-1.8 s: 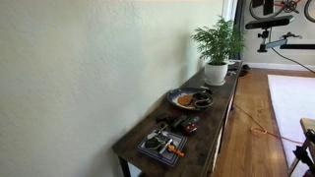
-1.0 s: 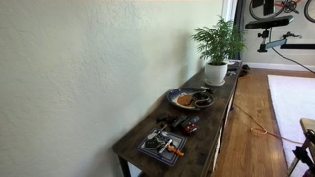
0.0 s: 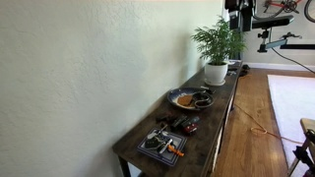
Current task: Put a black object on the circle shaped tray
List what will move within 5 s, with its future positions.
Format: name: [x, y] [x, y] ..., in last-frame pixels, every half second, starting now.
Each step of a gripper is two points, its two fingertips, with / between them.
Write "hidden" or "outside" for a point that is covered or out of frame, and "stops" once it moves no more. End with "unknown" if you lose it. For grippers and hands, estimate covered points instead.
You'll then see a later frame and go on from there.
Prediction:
gripper: [245, 31]/[234, 29] [231, 57]/[218, 60] [230, 61]/[218, 65] [226, 67]/[213, 73] [217, 80]/[201, 85] [215, 88]/[197, 93] [215, 89]/[196, 95] [208, 100]/[189, 103] [208, 107]/[189, 108] [211, 114]/[192, 114] [209, 118]/[191, 116]

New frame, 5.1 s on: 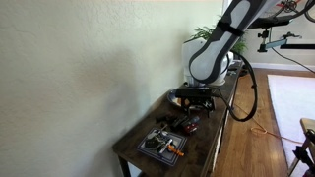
small black bike light: [191, 121] [191, 121] [191, 121] [188, 119] [184, 117] [183, 104] [185, 97] [187, 95] [186, 98] [186, 100] [186, 100]
gripper: [208, 117]/[190, 115] [206, 117]/[189, 115] [200, 121]/[185, 118] [194, 121]/[187, 120] [192, 118]/[185, 116] [188, 104]/[181, 102] [192, 96]/[185, 94] [194, 94]/[187, 92] [190, 97]/[184, 95] [190, 96]/[179, 92] [187, 96]/[173, 92]

